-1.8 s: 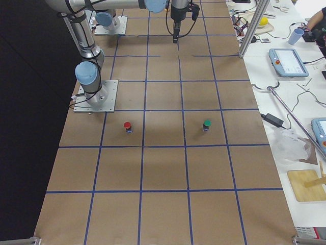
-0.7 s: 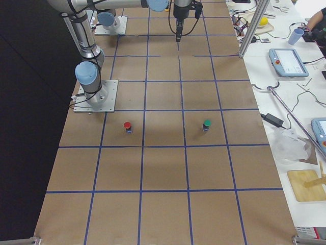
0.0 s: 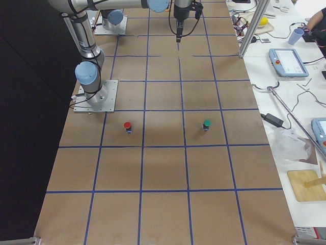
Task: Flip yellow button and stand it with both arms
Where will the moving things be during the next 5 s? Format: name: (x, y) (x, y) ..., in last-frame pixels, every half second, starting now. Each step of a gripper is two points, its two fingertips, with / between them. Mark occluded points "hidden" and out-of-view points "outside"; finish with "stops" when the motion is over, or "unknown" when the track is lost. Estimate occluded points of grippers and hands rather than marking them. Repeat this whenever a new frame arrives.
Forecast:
robot's left gripper: outside outside outside/(164, 3) (170, 2)/(163, 6) (171, 4)/(163, 7) (170, 5)/(163, 8) (168, 6)/(165, 7) (171, 6)/(168, 7) (173, 8)/(171, 7) (177, 7)/(175, 4) (176, 1)/outside
robot's right gripper: (179, 32)/(178, 42) (179, 32)/(178, 42) (179, 32)/(178, 43) (179, 32)/(178, 43) (179, 32)/(178, 43) (179, 32)/(178, 43) (179, 32)/(178, 43) (180, 33)/(179, 43) (178, 35)/(175, 46) (173, 28)/(167, 42) (180, 9)/(171, 24)

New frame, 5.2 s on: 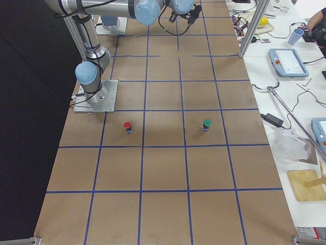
robot's left gripper: outside outside outside outside outside outside outside outside outside outside (171, 2)/outside
robot's right gripper: (182, 0)/(173, 16) outside/(172, 5) outside/(169, 2) outside outside outside outside outside outside outside/(178, 2) (172, 27)/(172, 35)

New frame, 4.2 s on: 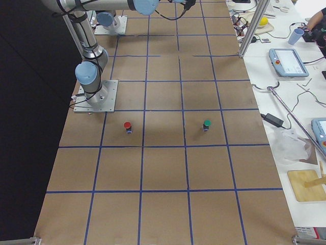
yellow push button: hidden hidden hidden (166, 82) (166, 99) (165, 113) (164, 123) stops
robot's left gripper: outside outside (172, 5)/outside (175, 4)/(174, 5) outside/(174, 0) outside outside stops
robot's right gripper: outside (180, 8)/(177, 16) (169, 42)/(171, 48) (166, 74)/(171, 78) (165, 102)/(172, 103) (161, 116)/(168, 115) (161, 121)/(167, 119) (162, 123)/(169, 120) (163, 121)/(178, 116) (171, 93)/(187, 91) (177, 50)/(192, 53)

